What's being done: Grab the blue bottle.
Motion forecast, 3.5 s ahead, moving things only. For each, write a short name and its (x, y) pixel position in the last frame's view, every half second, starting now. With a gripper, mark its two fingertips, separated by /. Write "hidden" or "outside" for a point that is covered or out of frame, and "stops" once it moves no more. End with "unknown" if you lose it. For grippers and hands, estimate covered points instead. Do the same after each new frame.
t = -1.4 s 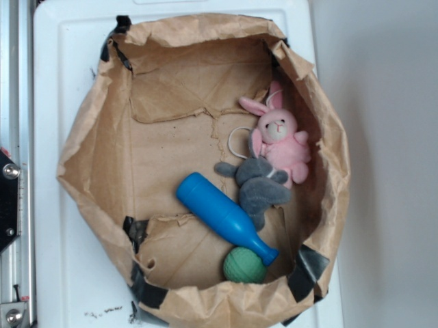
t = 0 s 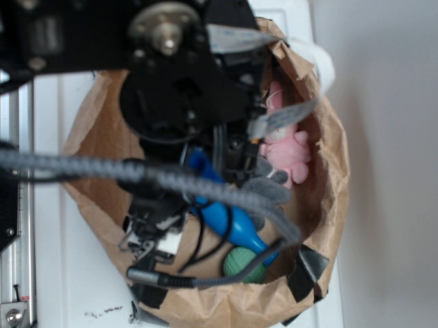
blue plastic bottle: (224, 217) (224, 217) (224, 217) (225, 216) (226, 225) (227, 218) (229, 192) (231, 170)
green ball: (244, 266) (244, 266) (244, 266) (247, 269) (246, 276) (240, 283) (236, 287) (233, 290)
robot's right gripper: (225, 142)/(202, 229) (225, 141)/(202, 227) (227, 171)/(207, 247) (235, 200)/(215, 265) (232, 216)/(210, 274) (231, 219)/(214, 269) (209, 172)/(198, 233) (210, 92)/(212, 166)

